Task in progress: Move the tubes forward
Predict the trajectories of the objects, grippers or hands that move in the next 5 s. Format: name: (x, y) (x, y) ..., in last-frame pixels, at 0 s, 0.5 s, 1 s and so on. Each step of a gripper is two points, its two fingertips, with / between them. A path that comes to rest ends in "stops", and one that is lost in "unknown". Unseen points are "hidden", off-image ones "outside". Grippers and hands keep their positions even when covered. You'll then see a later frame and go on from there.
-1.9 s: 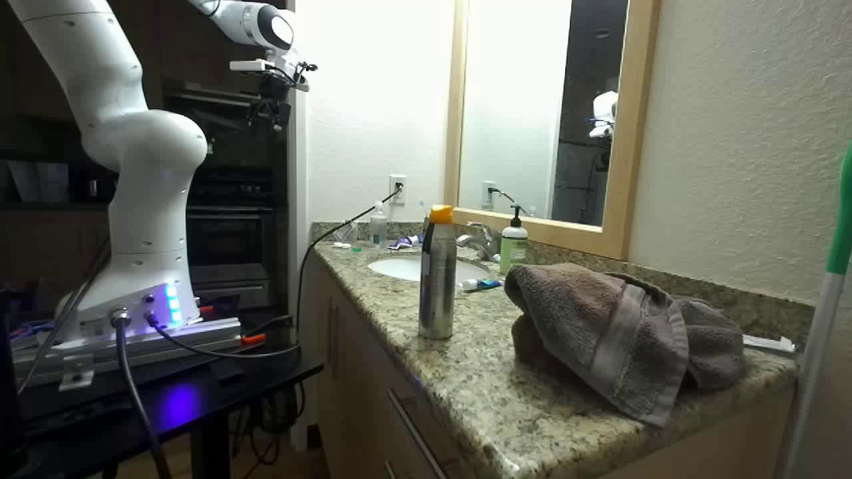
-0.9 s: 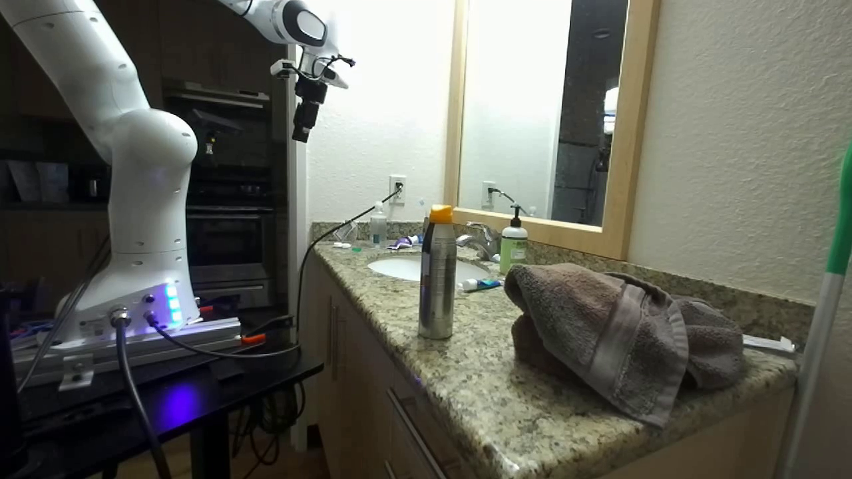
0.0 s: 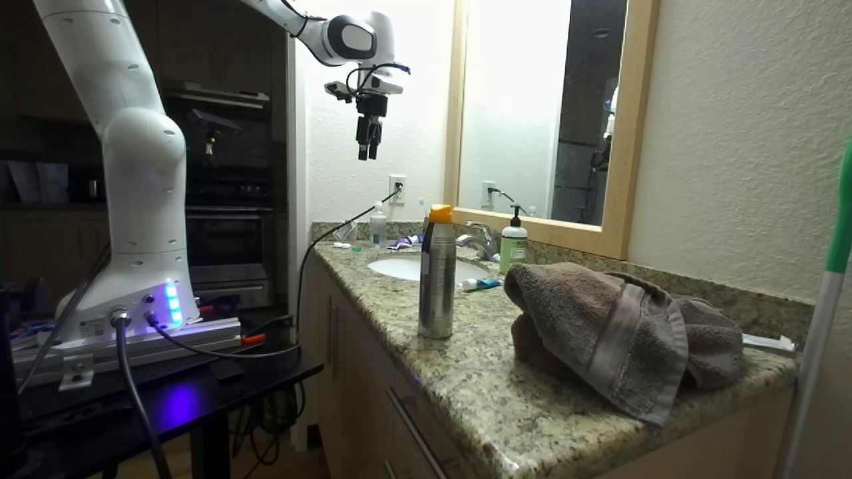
gripper: (365, 160)/(372, 159) (373, 167)/(385, 166) (400, 183)/(419, 181) (415, 194)/(439, 191) (438, 210)/(469, 204) (446, 214)/(480, 209) (464, 224)/(500, 218) (458, 231)/(495, 228) (456, 237)/(492, 235) (446, 248)/(480, 251) (446, 257)/(480, 260)

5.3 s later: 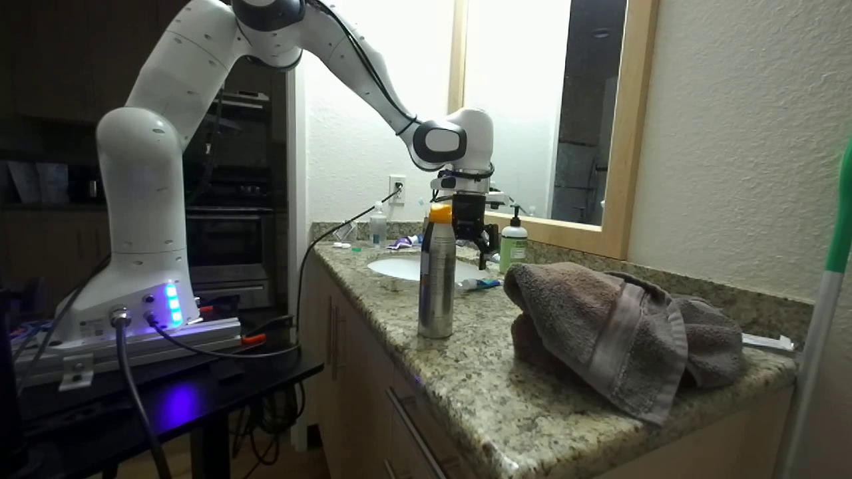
white and blue toothpaste tube: (481, 285) (481, 285) (481, 285) (479, 284) (477, 282) (477, 266) hidden (422, 257) (418, 265) (403, 301) (409, 306)
gripper: (448, 265)/(481, 270) (449, 269)/(482, 274) (455, 286)/(485, 292) (460, 286)/(475, 289) (463, 287)/(473, 289) (459, 262)/(470, 264) (424, 252)/(437, 255) (411, 260)/(425, 263) (405, 271)/(418, 274) (388, 309)/(402, 313) (396, 316)/(409, 318)

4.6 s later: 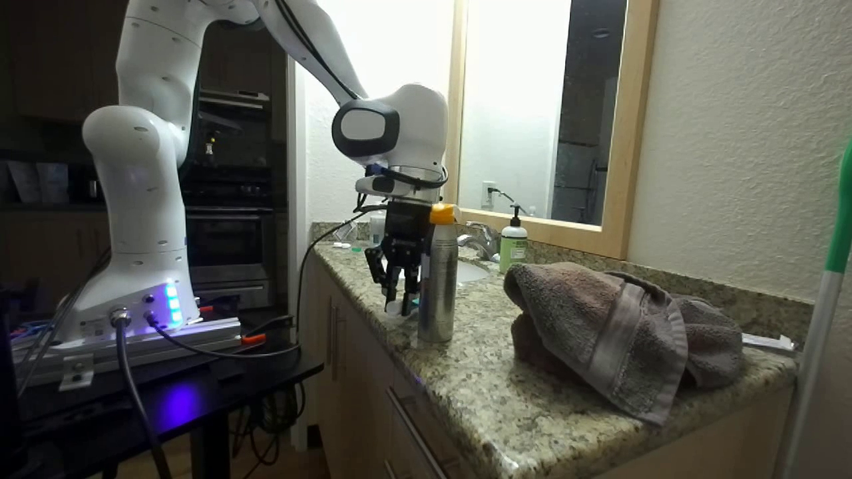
gripper: (392, 312)/(406, 315) (397, 315)/(410, 316) (395, 310)/(425, 312) (407, 270)/(454, 274) (420, 223)/(466, 228) (440, 239)/(480, 243) (478, 240)/(516, 239) (477, 258)/(514, 260) (502, 276)/(540, 276) (492, 289)/(529, 292) (503, 292)/(523, 293)

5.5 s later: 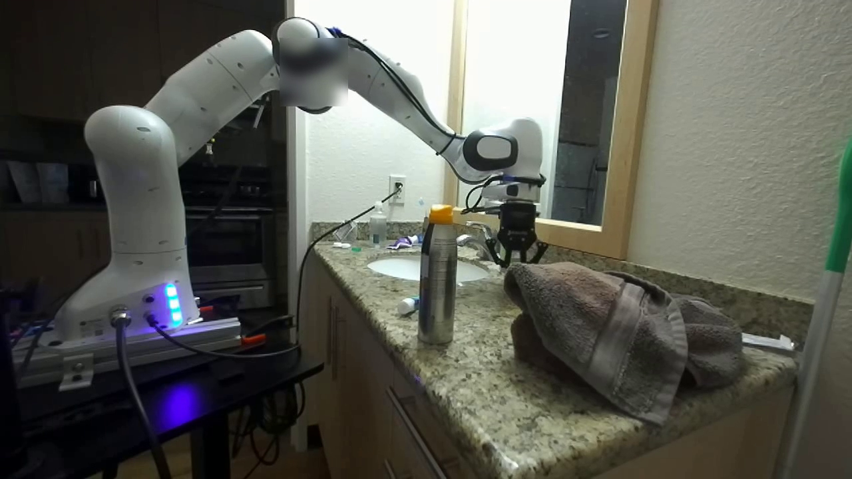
tube with yellow cap: hidden (493, 267) hidden hidden (405, 250) (391, 274) (385, 286) stops
gripper: (508, 286)/(519, 286) (490, 276)/(500, 277) (449, 268)/(458, 270) (415, 247)/(423, 248) (409, 252)/(417, 254) (383, 283)/(393, 284) (381, 293)/(391, 294) (378, 290)/(398, 292) (397, 242)/(434, 244) (404, 198)/(439, 203) (411, 204)/(437, 209)

